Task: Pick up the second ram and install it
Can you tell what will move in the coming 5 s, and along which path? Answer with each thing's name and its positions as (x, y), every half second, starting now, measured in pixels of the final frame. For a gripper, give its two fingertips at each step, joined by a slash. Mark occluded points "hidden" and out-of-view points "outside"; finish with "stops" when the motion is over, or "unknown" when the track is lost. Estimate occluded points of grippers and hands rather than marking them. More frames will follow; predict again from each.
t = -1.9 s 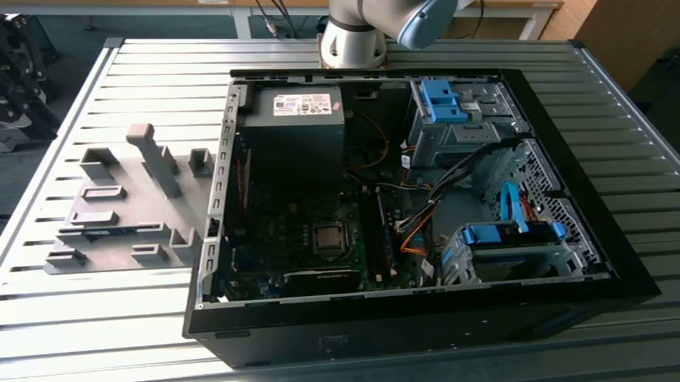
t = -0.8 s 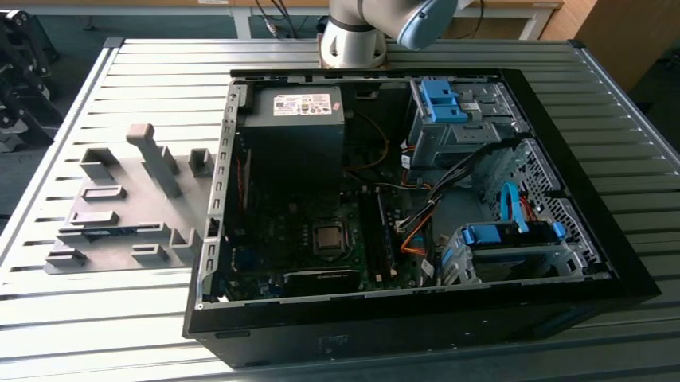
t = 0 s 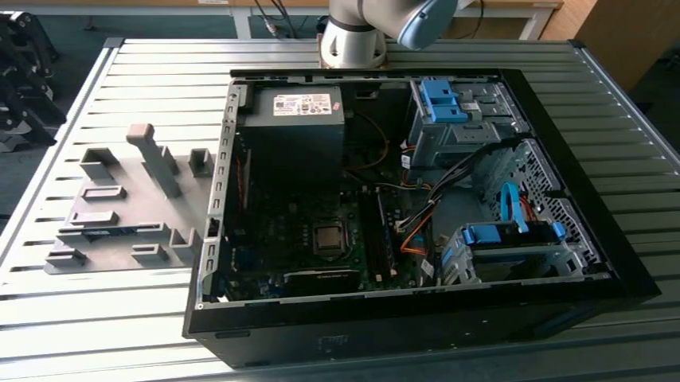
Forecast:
gripper: (47, 153)/(59, 134) (50, 157)/(61, 138) (52, 163)/(64, 143) (55, 169)/(67, 149) (58, 176)/(69, 157) (61, 183)/(71, 164) (65, 188)/(76, 169) (69, 192)/(79, 173) stops

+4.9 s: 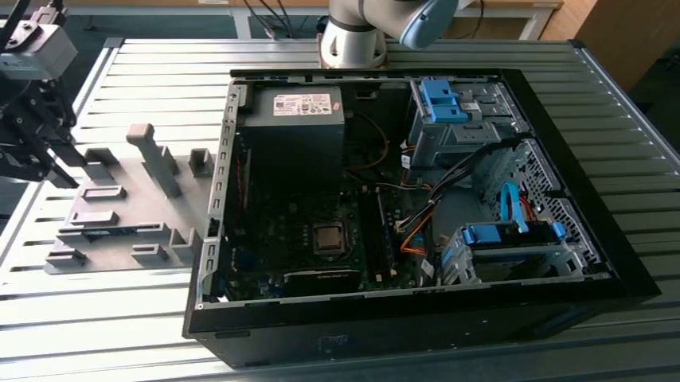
gripper: (70, 193)/(80, 174) (73, 196)/(83, 177) (76, 199)/(86, 180) (79, 202)/(89, 184) (83, 206)/(92, 187) (84, 207)/(93, 188) (86, 208)/(95, 190) (89, 212)/(98, 194) (90, 216)/(99, 198) stops

